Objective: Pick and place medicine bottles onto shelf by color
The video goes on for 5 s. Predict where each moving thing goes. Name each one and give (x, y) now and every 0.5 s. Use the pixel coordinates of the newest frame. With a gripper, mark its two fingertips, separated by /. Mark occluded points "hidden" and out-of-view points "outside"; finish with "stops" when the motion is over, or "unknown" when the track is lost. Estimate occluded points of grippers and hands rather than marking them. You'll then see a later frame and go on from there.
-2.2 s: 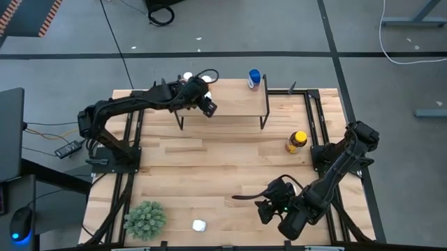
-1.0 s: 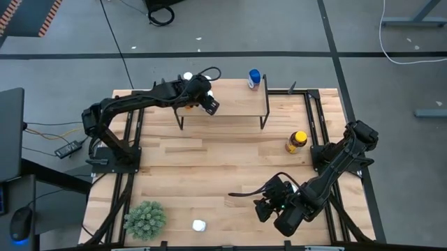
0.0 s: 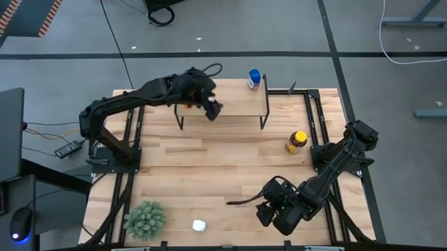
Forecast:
white bottle with pale label: hidden hidden (288, 191) (288, 191) (288, 191) (288, 191) (284, 189) (279, 187) (270, 175) (248, 135) hidden
robot's left gripper: (216, 97)/(224, 107) (226, 139)/(229, 151) (224, 159)/(229, 172) (236, 163)/(241, 175) (237, 163)/(242, 174) (238, 159)/(243, 169) (239, 158)/(243, 167) (239, 158)/(242, 166) (225, 124)/(227, 132) (210, 98)/(212, 105) (202, 86)/(202, 93)
robot's right gripper: (257, 207)/(265, 198) (277, 213)/(286, 202) (288, 198)/(300, 185) (285, 195)/(298, 183) (284, 196)/(297, 185) (284, 194)/(297, 185) (287, 193)/(295, 188) (286, 195)/(294, 189) (266, 179)/(274, 173) (241, 124)/(250, 117) (236, 94)/(243, 86)

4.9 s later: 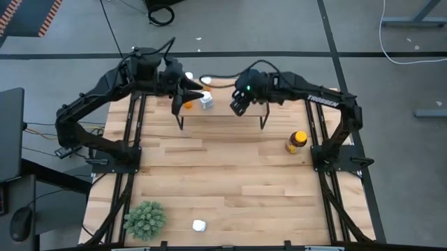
robot's left gripper: (203, 89)/(204, 96) (195, 75)/(196, 80) (192, 78)/(193, 83) (189, 72)/(191, 77) (190, 73)/(191, 77) (190, 73)/(191, 77) (190, 74)/(192, 78) (193, 78)/(194, 82) stops
robot's right gripper: (236, 98)/(243, 91) (229, 93)/(235, 85) (227, 83)/(234, 76) (230, 80)/(237, 75) (231, 82)/(237, 76) (231, 82)/(237, 76) (231, 82)/(237, 76) (230, 82)/(237, 76) (229, 83)/(237, 76) (228, 80)/(236, 74) (230, 86)/(238, 80)

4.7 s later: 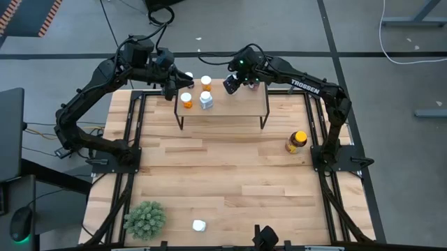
robot's left gripper: (193, 79)/(194, 83) (193, 79)/(194, 83) (193, 79)/(194, 83) (193, 79)/(194, 83) (193, 80)/(194, 82) (193, 80)/(193, 83) (196, 97)/(196, 100) (189, 133)/(187, 141) (201, 168)/(198, 183) (201, 202)/(197, 219) (201, 212)/(197, 230)
robot's right gripper: (228, 82)/(237, 76) (230, 85)/(239, 79) (234, 86)/(243, 82) (236, 83)/(246, 79) (237, 82)/(248, 77) (236, 84)/(247, 79) (237, 105)/(247, 100) (244, 157)/(252, 147) (262, 182)/(273, 174) (273, 199)/(282, 189) (272, 198)/(281, 187)

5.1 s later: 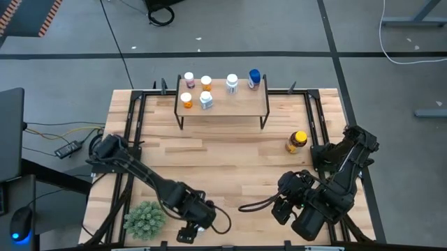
white square bottle with blue label: (199, 225) hidden hidden hidden hidden hidden hidden hidden (228, 109) (230, 106) (233, 102)
robot's left gripper: (200, 215)/(195, 233) (201, 215)/(197, 233) (202, 217)/(197, 235) (203, 217)/(198, 234) (205, 215)/(200, 232) (204, 218)/(201, 230) (205, 209)/(203, 217) (228, 161)/(227, 170) (228, 111)/(229, 119) (230, 98)/(231, 106) (230, 96)/(232, 104)
robot's right gripper: (272, 198)/(281, 187) (275, 202)/(284, 191) (274, 201)/(284, 191) (273, 203)/(283, 194) (273, 204)/(283, 195) (273, 204)/(283, 195) (273, 204)/(282, 195) (271, 201)/(281, 192) (264, 183)/(275, 176) (254, 161)/(266, 156) (252, 158)/(264, 152)

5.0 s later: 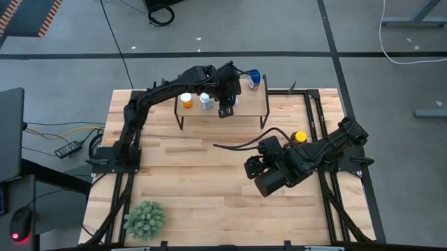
white square bottle with blue label: (233, 102) (232, 102) (232, 102) (232, 102) (232, 102) (231, 102) (233, 102) (237, 113) (232, 144) (226, 154) (226, 155)
robot's left gripper: (231, 96)/(232, 104) (231, 96)/(232, 105) (230, 96)/(232, 105) (230, 96)/(232, 105) (230, 95)/(232, 105) (228, 92)/(230, 103) (229, 94)/(230, 104) (230, 88)/(233, 99) (225, 101)/(226, 112) (225, 139)/(224, 147) (228, 148)/(230, 160)
robot's right gripper: (252, 158)/(264, 152) (252, 158)/(264, 153) (253, 158)/(264, 153) (253, 159)/(265, 154) (252, 159)/(264, 154) (252, 159)/(264, 155) (252, 159)/(264, 155) (252, 160)/(264, 154) (254, 165)/(266, 159) (267, 185)/(278, 179) (277, 206)/(287, 199)

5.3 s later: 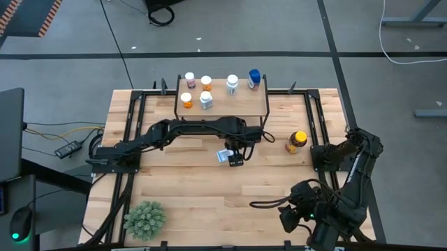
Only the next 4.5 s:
white square bottle with blue label: (226, 155) (226, 157) (226, 158) (233, 155) (249, 129) (260, 122) (264, 136) (265, 143) (250, 122) (234, 102)
robot's left gripper: (233, 144)/(235, 158) (231, 145)/(234, 159) (231, 152)/(234, 164) (234, 156)/(236, 163) (257, 115)/(262, 124) (255, 112)/(259, 121) (252, 129)/(253, 138) (274, 148)/(275, 157) (239, 102)/(244, 108) (232, 92)/(239, 98)

